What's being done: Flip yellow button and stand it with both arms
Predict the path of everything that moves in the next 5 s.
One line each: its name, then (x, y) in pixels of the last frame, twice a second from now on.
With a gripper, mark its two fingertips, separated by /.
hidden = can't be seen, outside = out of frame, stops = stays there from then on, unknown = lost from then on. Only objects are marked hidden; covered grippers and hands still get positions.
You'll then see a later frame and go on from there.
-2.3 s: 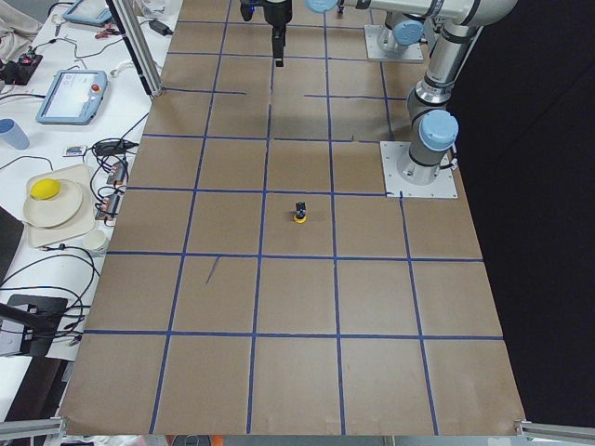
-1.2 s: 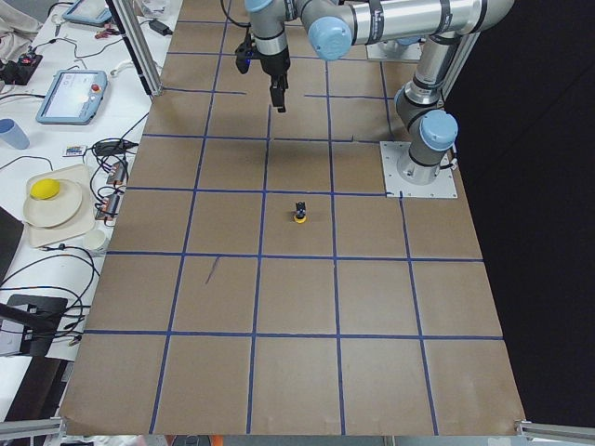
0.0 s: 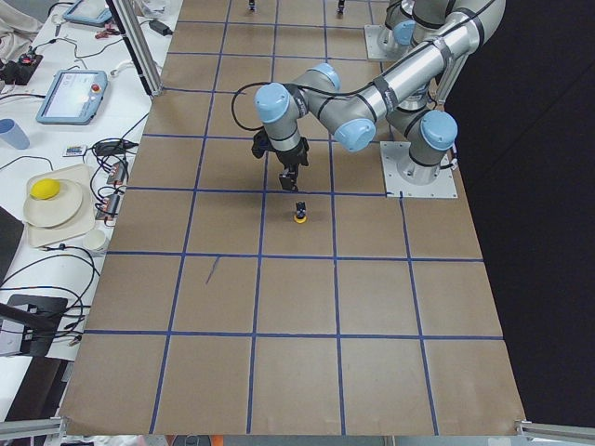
yellow and black push button: (300, 213) (300, 213) (300, 213) (300, 213) (300, 213) (300, 213) (298, 211) (294, 207) (290, 194) (288, 134) (287, 84)
robot's left gripper: (296, 190)/(305, 167) (295, 201)/(309, 179) (291, 204)/(311, 187) (283, 209)/(307, 198) (291, 210)/(317, 203) (290, 212)/(315, 207) (290, 212)/(313, 208) (296, 212)/(306, 210) (284, 198)/(293, 196) (279, 147)/(287, 142) (283, 77)/(289, 69)

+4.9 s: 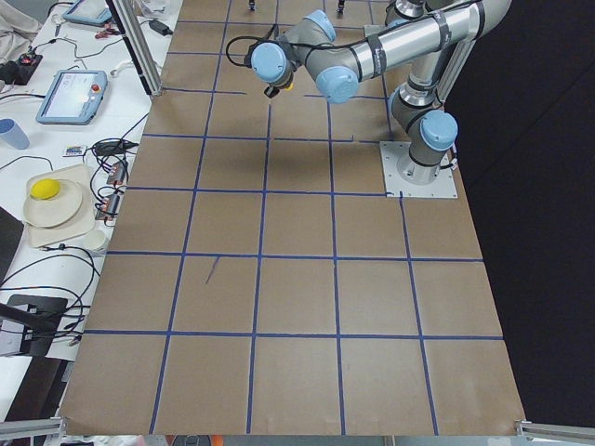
robot's left gripper: (282, 88)/(288, 80) (290, 20)/(293, 9) outside outside outside outside outside outside outside outside outside

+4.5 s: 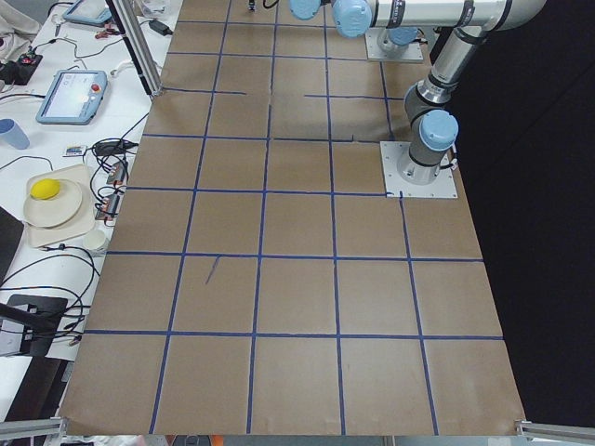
robot's left gripper: outside outside (293, 17)/outside (276, 51)/(283, 25) (269, 64)/(276, 43) (275, 69)/(279, 49) (276, 69)/(280, 51) (285, 66)/(288, 48) (286, 63)/(288, 46) stops
robot's right gripper: outside outside outside outside outside outside outside outside (291, 2)/outside (292, 5)/outside (293, 7)/(291, 2)

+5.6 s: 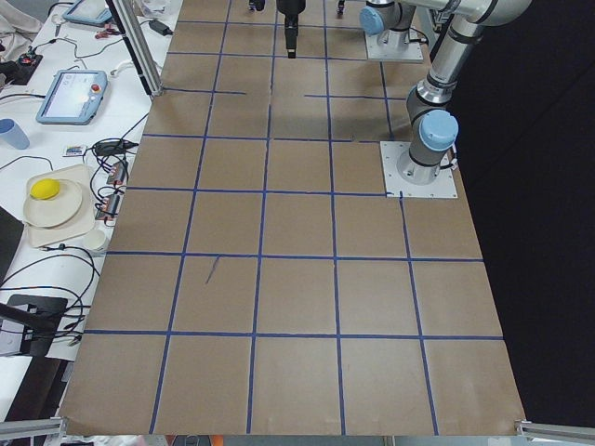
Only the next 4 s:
robot's right gripper: (294, 8)/outside (296, 3)/outside outside outside outside outside outside stops

